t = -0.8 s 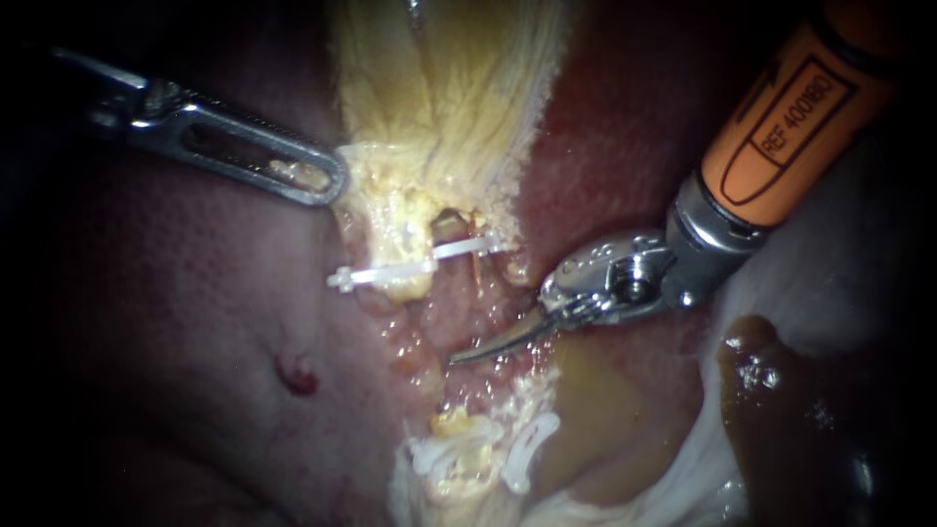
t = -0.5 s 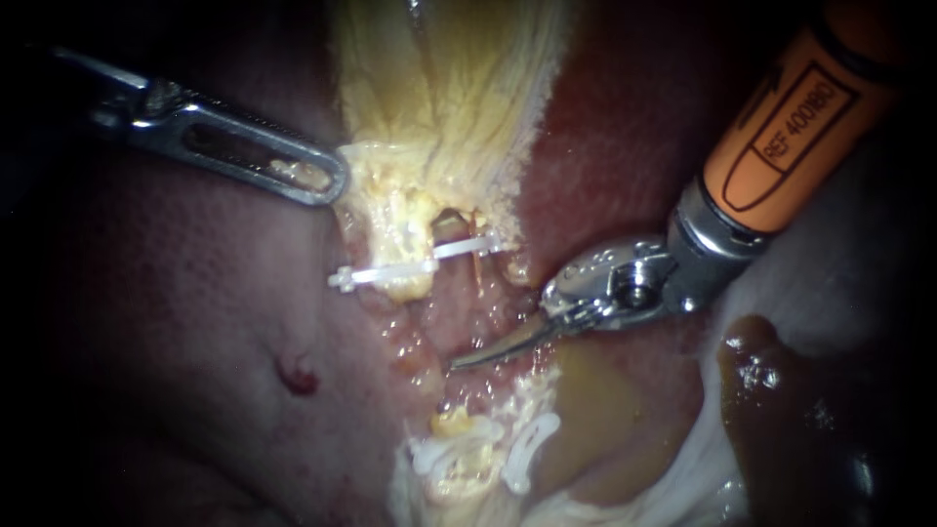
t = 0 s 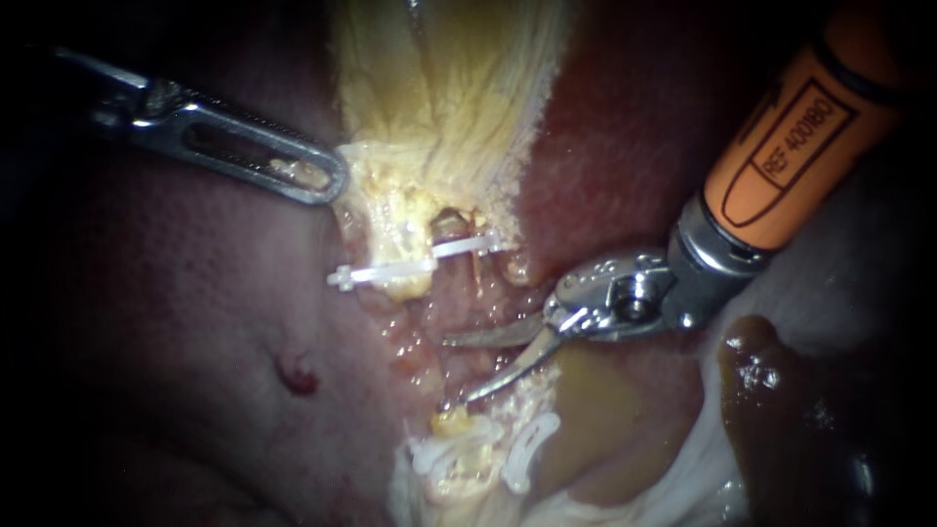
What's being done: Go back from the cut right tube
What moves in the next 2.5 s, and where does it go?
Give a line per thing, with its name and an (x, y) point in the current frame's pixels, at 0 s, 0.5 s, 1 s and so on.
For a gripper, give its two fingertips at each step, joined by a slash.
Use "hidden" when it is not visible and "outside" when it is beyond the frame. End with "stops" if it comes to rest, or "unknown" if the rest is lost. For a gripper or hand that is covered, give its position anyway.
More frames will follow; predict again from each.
yellow gallbladder with clipped tubes: (444, 124) (444, 124) (444, 124) (444, 124) (455, 132) (468, 138)
left gripper (forceps): (346, 180)/(340, 190) (345, 178)/(339, 189) (345, 177)/(339, 187) (347, 177)/(341, 187) (385, 195)/(379, 205) (426, 212)/(420, 222)
right gripper (scissors): (442, 340)/(461, 403) (480, 316)/(497, 390) (521, 291)/(536, 374) (578, 259)/(589, 346) (587, 256)/(596, 343) (587, 255)/(596, 340)

